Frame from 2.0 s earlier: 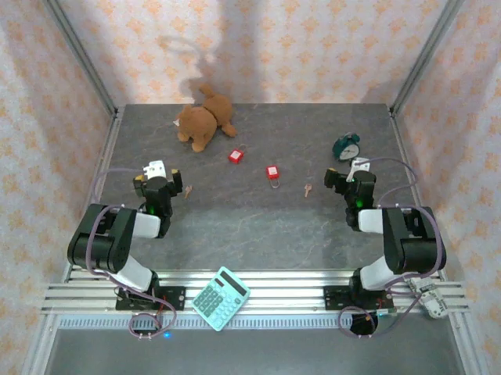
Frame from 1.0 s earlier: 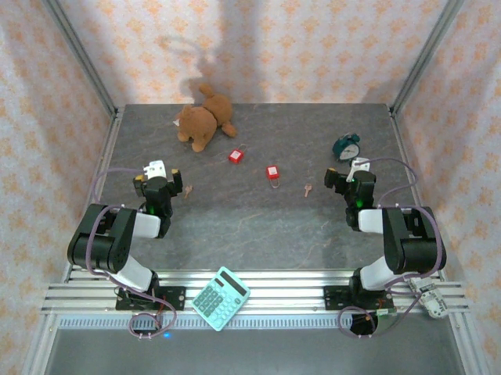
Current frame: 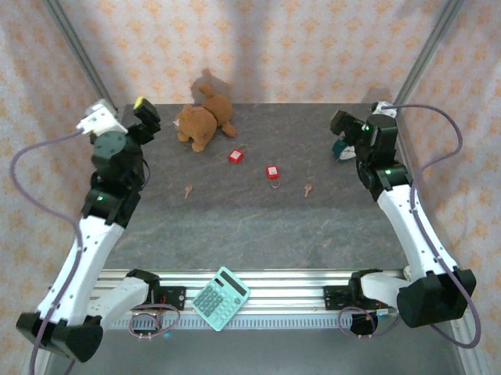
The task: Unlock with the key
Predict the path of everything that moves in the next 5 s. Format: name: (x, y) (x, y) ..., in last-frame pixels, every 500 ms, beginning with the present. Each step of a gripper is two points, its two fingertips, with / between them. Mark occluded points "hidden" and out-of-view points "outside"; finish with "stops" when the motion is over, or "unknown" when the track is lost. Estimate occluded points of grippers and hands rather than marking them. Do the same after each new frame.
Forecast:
red padlock: (272, 175) (272, 175) (272, 175) (272, 175) (269, 186) (265, 200) (261, 211) stops
small brass key: (308, 190) (308, 190) (308, 190) (308, 190) hidden hidden hidden (308, 190) (308, 190) (304, 190) (293, 189)
robot's left gripper: (109, 120)/(140, 101) (133, 130)/(159, 112) (186, 149)/(206, 135) stops
robot's right gripper: (342, 115)/(370, 128) (308, 158)/(331, 165) (275, 167)/(297, 166) (264, 172)/(280, 171) (268, 171)/(276, 171) (263, 193)/(271, 193) (258, 192)/(274, 196) (311, 180)/(318, 180) (307, 193)/(316, 192) (308, 191)/(310, 191) (283, 192)/(288, 194)

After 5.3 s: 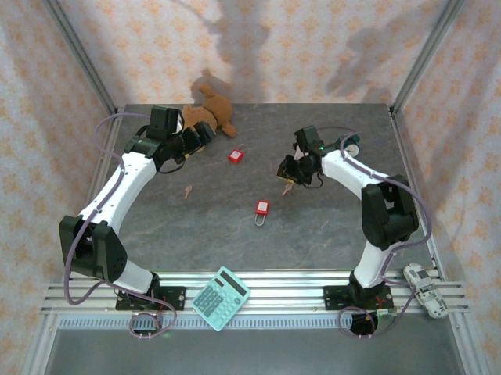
robot's left gripper: (191, 149)/(210, 135) (191, 148)/(211, 134) (192, 149)/(211, 134) (192, 149)/(211, 135) (193, 149)/(212, 135) (194, 149)/(211, 136) (206, 152)/(225, 142) (245, 194)/(259, 203) (270, 185)/(278, 197) (275, 188)/(280, 197) (278, 193)/(280, 197)
robot's right gripper: (280, 176)/(286, 179) (289, 189)/(294, 188) (288, 190)/(293, 189) (286, 187)/(291, 186) (289, 186)/(289, 186) (290, 176)/(290, 176) (291, 171)/(291, 171) (292, 168)/(292, 168) (287, 177)/(287, 177) (287, 182)/(287, 182) (287, 183)/(287, 183)

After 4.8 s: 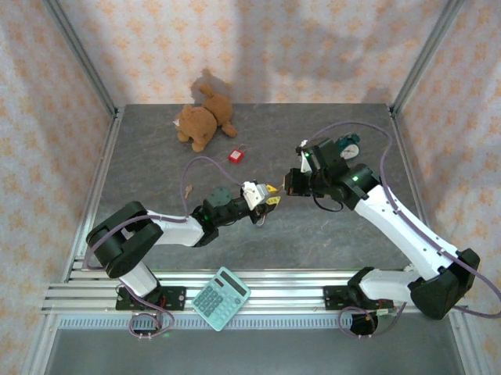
small brass key: (282, 187) (282, 191) (281, 192) (279, 194) (274, 193) (265, 185) (266, 186) (267, 185) (268, 186) (275, 185) (282, 184)
robot's left gripper: (276, 190)/(280, 197) (280, 197)/(280, 197) (280, 197)/(280, 197) (277, 203)/(277, 203) (269, 200)/(270, 200) (265, 195)/(265, 195) (268, 193)/(268, 193) (268, 193)/(269, 193) (269, 194)/(269, 194) (268, 195)/(269, 195) (233, 184)/(250, 184)
robot's right gripper: (287, 183)/(287, 183) (287, 185)/(287, 185) (288, 185)/(288, 185) (288, 178)/(289, 178) (292, 181)/(305, 185) (273, 175)/(281, 179) (265, 181)/(269, 183) (266, 179)/(270, 180) (268, 177)/(270, 177) (272, 176)/(272, 176) (285, 172)/(285, 172)

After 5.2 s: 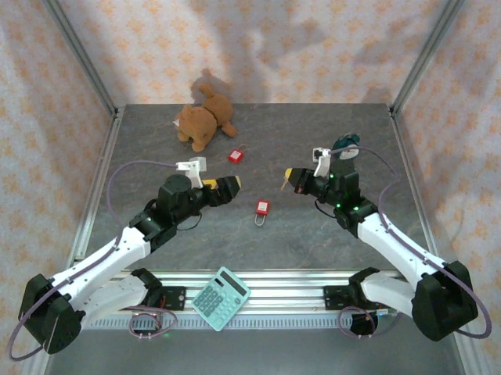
red padlock: (261, 211) (261, 211) (261, 211) (259, 211) (256, 210) (253, 210) (253, 210) (247, 215) (255, 216) (265, 216) (266, 214)
small brass key: (285, 184) (292, 183) (302, 185) (303, 186) (304, 187) (305, 188) (305, 188) (305, 189) (294, 191) (283, 194) (278, 199)
robot's left gripper: (216, 181)/(237, 178) (230, 188)/(246, 187) (250, 202)/(267, 209) (251, 207)/(266, 214) (247, 206)/(258, 212) (247, 205)/(257, 212) (248, 206)/(257, 213) (245, 209)/(253, 215) (250, 205)/(258, 211) (261, 211)/(269, 219) (264, 210)/(272, 218)
robot's right gripper: (288, 171)/(288, 171) (296, 171)/(296, 171) (307, 173)/(307, 173) (309, 177)/(309, 177) (311, 176)/(311, 176) (311, 176)/(311, 176) (311, 176)/(311, 176) (310, 178)/(310, 178) (301, 178)/(301, 178) (286, 181)/(286, 181) (280, 188)/(280, 188)

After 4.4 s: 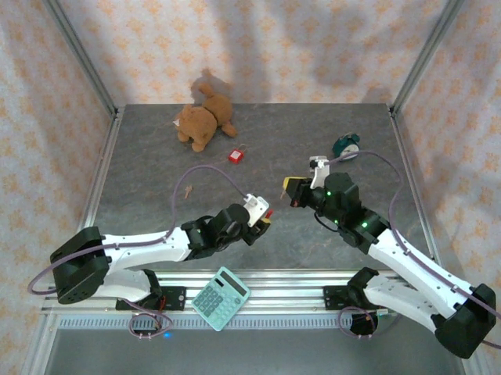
small brass key: (283, 193) (279, 198) (275, 202) stops
robot's right gripper: (287, 179)/(287, 179) (280, 187)/(280, 187) (279, 188)/(279, 188) (279, 189)/(279, 189) (279, 189)/(279, 189) (278, 190)/(278, 190) (276, 190)/(276, 190) (273, 190)/(273, 190) stops

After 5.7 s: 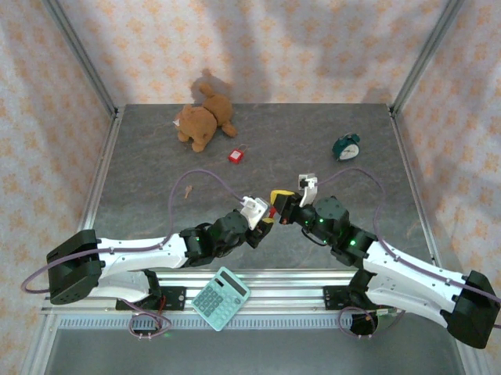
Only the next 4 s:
red padlock: (266, 213) (266, 209) (267, 206) (265, 205) (258, 192) (260, 204) stops
small brass key: (273, 203) (272, 199) (271, 195) (268, 195) (267, 188) (273, 203) stops
robot's left gripper: (264, 210)/(271, 216) (262, 208)/(270, 214) (265, 203)/(273, 209) (261, 203)/(269, 209) (254, 192)/(261, 199) (257, 200)/(260, 206) (257, 203)/(258, 208) stops
robot's right gripper: (273, 195)/(273, 195) (269, 199)/(269, 199) (278, 199)/(283, 198) (286, 186)/(296, 184) (296, 182)/(308, 181) (293, 183)/(304, 182) (274, 199)/(285, 198) stops

